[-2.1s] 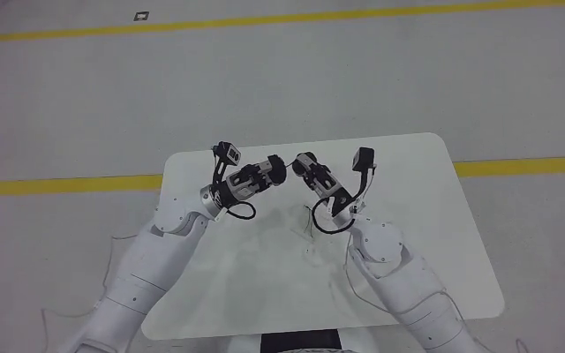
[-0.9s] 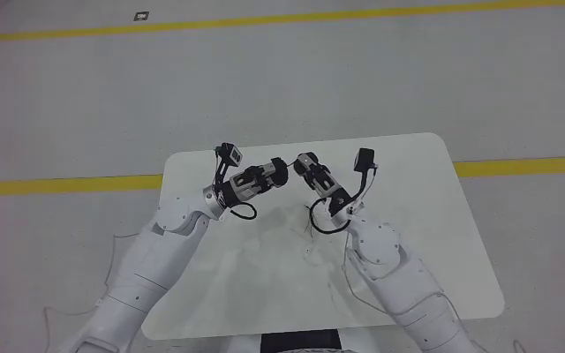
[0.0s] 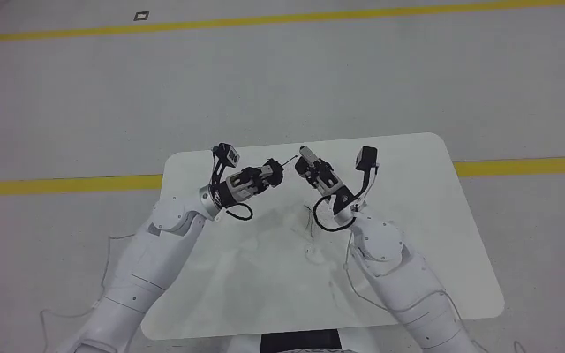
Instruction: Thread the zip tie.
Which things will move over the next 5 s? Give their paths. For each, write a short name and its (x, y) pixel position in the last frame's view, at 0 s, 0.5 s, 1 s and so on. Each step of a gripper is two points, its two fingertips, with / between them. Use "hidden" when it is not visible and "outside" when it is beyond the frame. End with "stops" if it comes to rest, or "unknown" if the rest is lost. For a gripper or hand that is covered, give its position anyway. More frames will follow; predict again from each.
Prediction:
black zip tie: (280, 167) (264, 188) (260, 193) (255, 197) stops
robot's left gripper: (281, 161)/(281, 161) (264, 182)/(264, 182) (262, 190)/(262, 190) (254, 196)/(254, 196) (253, 195)/(253, 195) (253, 195)/(253, 195) (253, 195)/(253, 195) (253, 195)/(253, 195) (253, 195)/(253, 195) (253, 195)/(253, 195) (256, 201)/(253, 187)
robot's right gripper: (302, 143)/(300, 153) (318, 146)/(300, 176) (318, 147)/(298, 178) (293, 167)/(282, 201) (293, 164)/(280, 197) (275, 175)/(268, 202) (267, 186)/(266, 197) (271, 187)/(270, 193) stops

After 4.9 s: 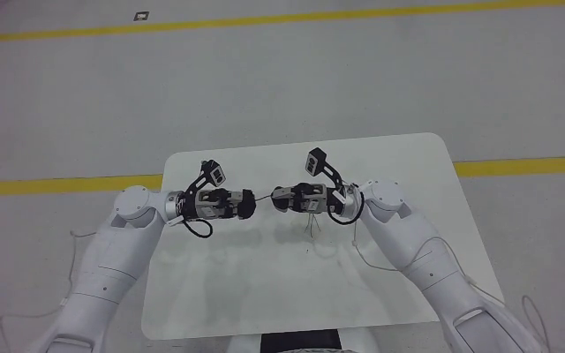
black zip tie: (254, 199) (252, 198) (251, 198) (252, 202) (248, 205) (245, 207) (244, 207) (243, 207) (241, 200) (224, 184) (215, 174)
robot's left gripper: (254, 197)/(252, 192) (255, 209)/(243, 177) (257, 210)/(246, 176) (260, 208)/(253, 185) (261, 202)/(258, 194) (260, 200)/(259, 196) (260, 200)/(260, 200) (255, 199)/(255, 199) (256, 194)/(256, 194) (235, 171)/(235, 171) (227, 163)/(227, 163)
robot's right gripper: (270, 190)/(270, 190) (268, 187)/(268, 188) (267, 188)/(266, 188) (266, 194)/(266, 195) (265, 198)/(265, 198) (263, 200)/(263, 200) (263, 199)/(263, 199) (288, 172)/(283, 202) (291, 170)/(284, 204) (291, 170)/(284, 204) (287, 171)/(291, 199)

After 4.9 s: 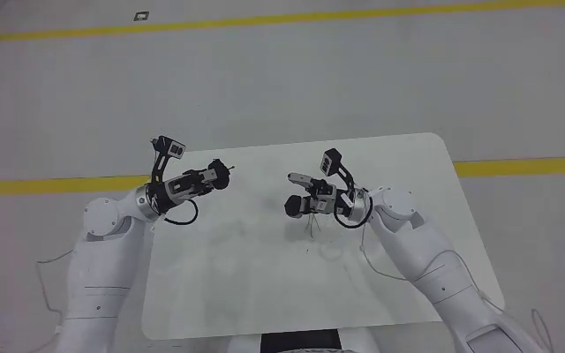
robot's right gripper: (291, 169)/(285, 202) (283, 212)/(319, 216) (278, 215)/(315, 215) (274, 213)/(314, 210) (280, 216)/(322, 205) (276, 222)/(316, 210) (277, 221)/(319, 208) (294, 220)/(308, 215) (301, 219)/(302, 219) (298, 219)/(304, 218) (299, 220)/(307, 218)

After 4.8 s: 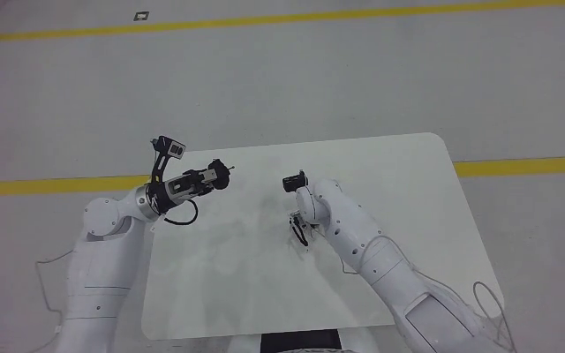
black zip tie: (215, 174) (215, 174) (215, 174) (215, 174) (215, 174) (215, 174) (216, 174) (227, 176) (245, 180) (250, 182) (256, 185)
black zip tie: (310, 221) (310, 222) (310, 223) (309, 221) (310, 214) (309, 198) (308, 188) (304, 172) (294, 150) (282, 151) (271, 152)
robot's left gripper: (227, 163)/(227, 163) (227, 163)/(227, 163) (227, 163)/(227, 163) (227, 163)/(227, 163) (227, 163)/(227, 163) (227, 163)/(227, 163) (227, 163)/(227, 163) (235, 164)/(235, 164) (257, 167)/(256, 167) (261, 171)/(261, 171) (267, 173)/(267, 172)
robot's right gripper: (300, 219)/(306, 218) (299, 221)/(307, 219) (299, 222)/(306, 221) (302, 217)/(303, 217) (302, 210)/(302, 210) (307, 200)/(307, 200) (305, 187)/(305, 187) (304, 159)/(304, 159) (290, 150)/(290, 150) (268, 156)/(269, 156) (264, 153)/(264, 153)

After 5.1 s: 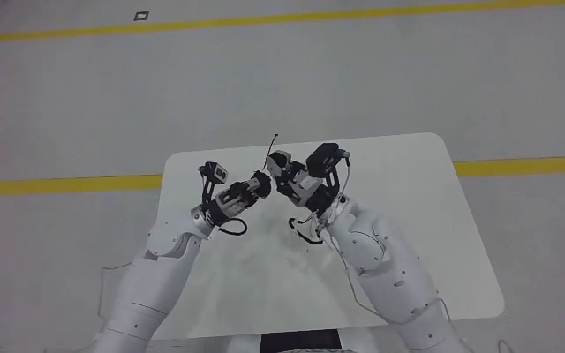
black zip tie: (257, 185) (254, 187) (249, 188) (242, 188) stops
black zip tie: (268, 153) (266, 156) (266, 158) (266, 158) (263, 159) (261, 161) (258, 164) stops
robot's left gripper: (267, 172)/(267, 171) (262, 174)/(262, 174) (263, 179)/(263, 179) (252, 174)/(252, 174) stops
robot's right gripper: (265, 153)/(265, 153) (262, 159)/(263, 159) (263, 157)/(264, 157) (263, 157)/(264, 157) (263, 158)/(263, 158) (257, 160)/(257, 160) (255, 162)/(256, 162) stops

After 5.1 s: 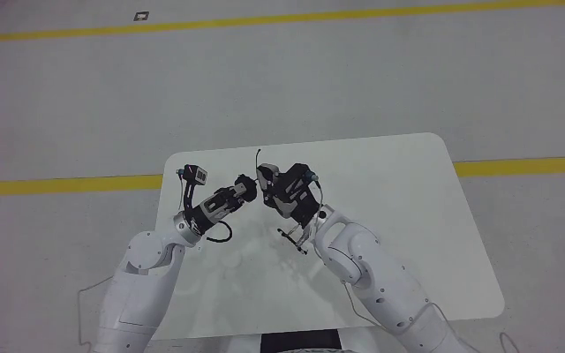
black zip tie: (244, 189) (244, 189) (244, 189) (244, 189) (244, 189) (244, 189) (244, 189) (244, 189) (241, 188) (234, 182) (228, 176)
black zip tie: (257, 168) (257, 167) (258, 168) (258, 169) (258, 171) (260, 171) (259, 174) (257, 179) (254, 178) (248, 167) (242, 156)
robot's left gripper: (253, 175)/(253, 175) (253, 175)/(253, 175) (253, 175)/(253, 175) (253, 175)/(253, 175) (253, 175)/(253, 175) (253, 175)/(253, 175) (253, 175)/(253, 175) (253, 175)/(253, 175) (253, 175)/(253, 175) (253, 175)/(253, 175) (237, 162)/(237, 161)
robot's right gripper: (255, 165)/(255, 164) (255, 165)/(255, 164) (257, 165)/(258, 164) (255, 167)/(255, 166) (256, 168)/(256, 168) (243, 179)/(272, 154) (254, 164)/(259, 161) (254, 168)/(255, 167) (257, 167)/(258, 166) (251, 191)/(294, 148) (258, 196)/(298, 144)

